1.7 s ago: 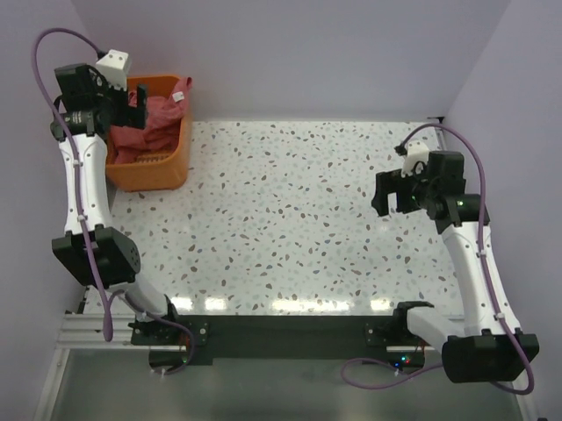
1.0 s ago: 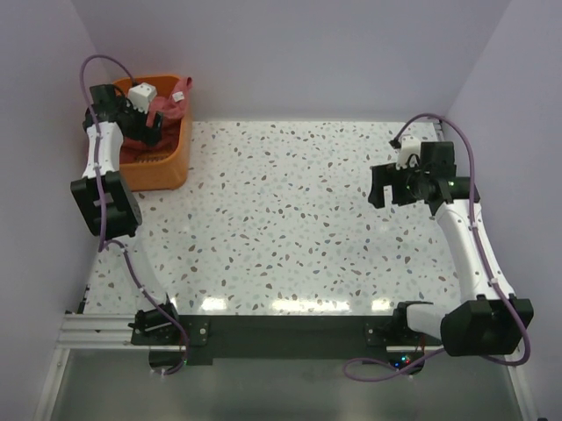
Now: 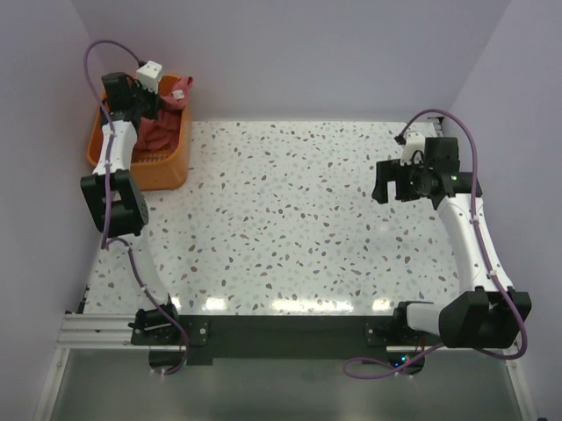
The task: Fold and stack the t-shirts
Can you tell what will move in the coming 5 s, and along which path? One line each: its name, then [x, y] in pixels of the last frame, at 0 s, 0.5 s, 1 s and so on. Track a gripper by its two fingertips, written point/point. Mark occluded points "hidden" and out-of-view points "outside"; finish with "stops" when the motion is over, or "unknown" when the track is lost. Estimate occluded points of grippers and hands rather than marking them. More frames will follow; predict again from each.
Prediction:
salmon red t-shirt: [154, 118] [146, 104] [136, 90] [190, 88] [280, 134] [270, 198] [264, 209] [264, 209] [264, 209] [268, 202] [265, 196]
robot's left gripper: [160, 103]/[161, 103] [109, 28]/[110, 28] outside outside outside [178, 140]/[205, 149] [220, 172]/[237, 193] [281, 245]/[282, 270] [295, 245]/[296, 258] [273, 194]/[273, 195] [228, 151]/[228, 151]
robot's right gripper: [373, 195]/[402, 190] [374, 194]/[403, 189] [375, 193]/[405, 188] [375, 193]/[405, 188] [380, 191]/[411, 188] [376, 214]/[403, 206] [361, 227]/[378, 222] [354, 231]/[366, 228] [357, 225]/[370, 223] [357, 212]/[371, 210] [347, 204]/[354, 203]

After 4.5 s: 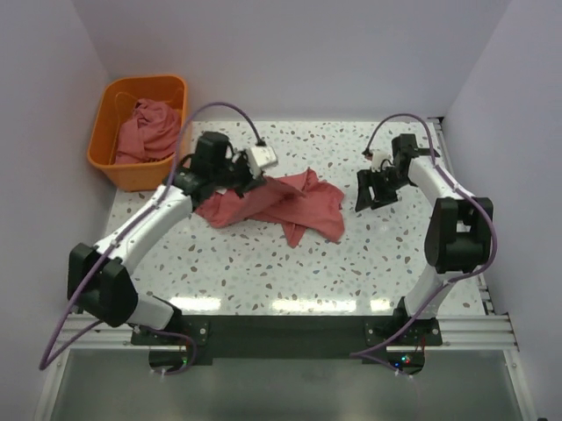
salmon red t-shirt: [268, 202] [265, 196] [263, 192] [263, 192] [271, 192] [271, 193] [271, 193] [271, 193] [271, 193] [286, 171] [305, 143]
robot's left gripper: [267, 183]/[267, 183] [227, 151]/[227, 151] [226, 143]/[227, 143] [224, 142]/[224, 142] [220, 135]/[220, 135] [223, 138]/[223, 138] [224, 134]/[224, 134] [224, 132]/[224, 132] [225, 133]/[225, 133] [211, 101]/[211, 101] [184, 65]/[184, 65]
robot's right gripper: [356, 210]/[370, 208] [346, 205]/[354, 204] [338, 209]/[346, 208] [340, 207]/[340, 207] [377, 193]/[377, 193] [369, 210]/[380, 206] [367, 211]/[377, 208] [370, 205]/[381, 201] [372, 207]/[372, 207] [389, 162]/[389, 162] [435, 101]/[435, 101]

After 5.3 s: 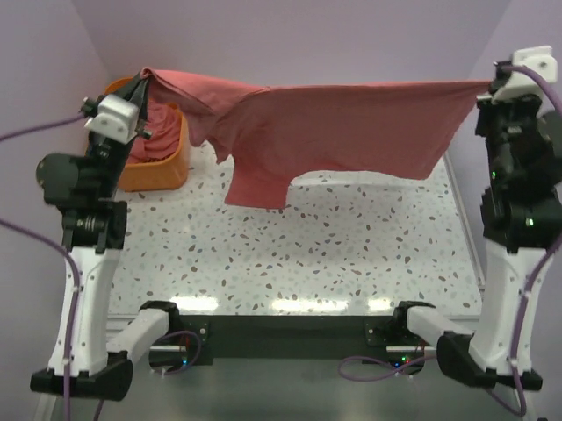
salmon red t-shirt: [313, 129] [318, 192] [311, 239] [308, 233] [308, 212] [309, 214] [311, 224] [312, 228] [312, 229] [312, 229] [307, 229]
robot's left gripper: [144, 69]/[145, 69] [53, 103]/[54, 103] [177, 107]/[177, 107] [225, 135]/[225, 135] [230, 120]/[230, 120] [231, 127]/[231, 127] [232, 181]/[232, 181] [232, 194]/[233, 194] [231, 194]/[237, 201] [236, 179]/[243, 185] [230, 183]/[235, 186]
robot's right gripper: [499, 83]/[499, 83] outside [446, 129]/[446, 129] [404, 159]/[404, 159] [404, 142]/[404, 142] [399, 144]/[399, 144] [406, 158]/[406, 158] [404, 168]/[404, 168] [398, 179]/[412, 166] [389, 161]/[397, 155] [382, 181]/[388, 176]

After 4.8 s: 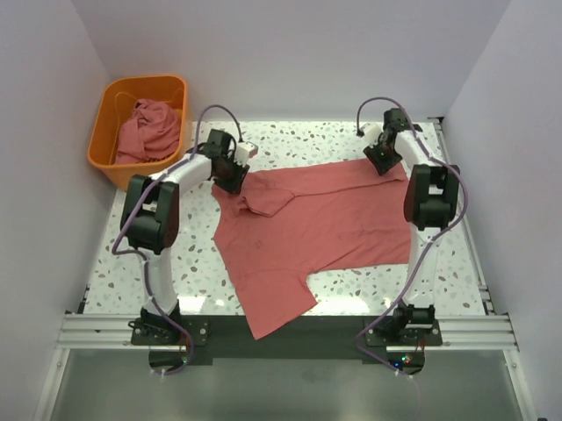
salmon red t-shirt: [312, 229] [300, 230] stops
robot's left gripper: [234, 189]/[239, 192] [225, 167]/[234, 174] [269, 181]/[271, 190] [266, 201]/[269, 210] [267, 193]/[267, 193] [247, 169]/[253, 176] [250, 171]/[258, 185] [260, 182]/[262, 191] [272, 192]/[272, 192] [260, 195]/[263, 205] [234, 190]/[241, 196]
robot's right gripper: [381, 174]/[387, 169] [377, 185]/[384, 179] [364, 177]/[370, 173] [362, 192]/[369, 189] [363, 193]/[369, 190] [363, 193]/[370, 190] [363, 194]/[370, 191] [364, 194]/[371, 191] [365, 194]/[371, 191] [364, 194]/[371, 191] [379, 191]/[384, 189]

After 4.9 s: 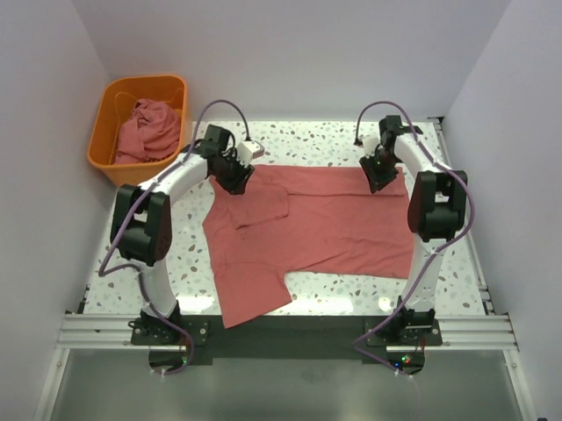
salmon red t-shirt: [299, 230] [299, 226] [296, 214] [295, 210] [295, 210] [295, 210] [295, 210] [296, 208] [299, 211] [304, 212] [306, 207]
robot's left gripper: [237, 185]/[244, 192] [224, 191]/[231, 195] [220, 168]/[235, 176] [214, 207]/[224, 227] [209, 240]/[215, 261] [220, 255]/[221, 277] [227, 265]/[226, 288] [228, 278]/[228, 278] [221, 262]/[221, 262] [221, 237]/[221, 237] [226, 201]/[226, 201]
robot's right gripper: [373, 192]/[378, 190] [384, 190]/[389, 188] [371, 178]/[387, 170] [388, 226]/[398, 216] [395, 259]/[401, 250] [402, 255]/[403, 252] [402, 249]/[402, 249] [400, 249]/[400, 249] [406, 248]/[406, 248] [413, 241]/[413, 241] [409, 218]/[409, 218]

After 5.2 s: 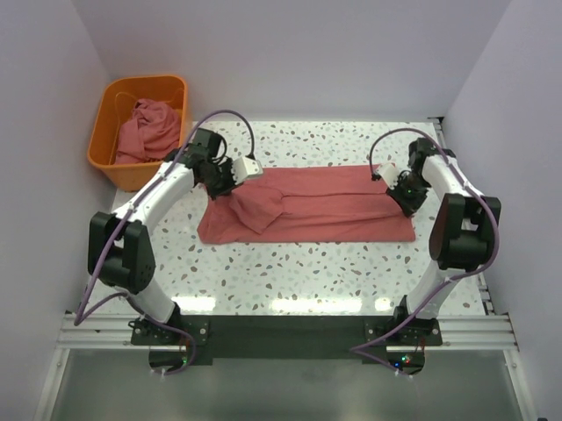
robot's left gripper: [229, 193]/[229, 193] [226, 189]/[226, 189] [227, 187]/[227, 187] [208, 173]/[217, 185] [205, 225]/[216, 237] [209, 237]/[211, 239] [207, 227]/[207, 227] [204, 228]/[209, 232] [209, 193]/[217, 199] [221, 195]/[230, 199] [219, 198]/[230, 202]
robot's right gripper: [407, 215]/[407, 215] [407, 209]/[407, 209] [406, 206]/[406, 206] [406, 204]/[414, 197] [398, 232]/[405, 228] [397, 239]/[404, 235] [401, 238]/[408, 234] [398, 236]/[406, 232] [343, 194]/[349, 190] [277, 214]/[283, 213] [265, 226]/[271, 228]

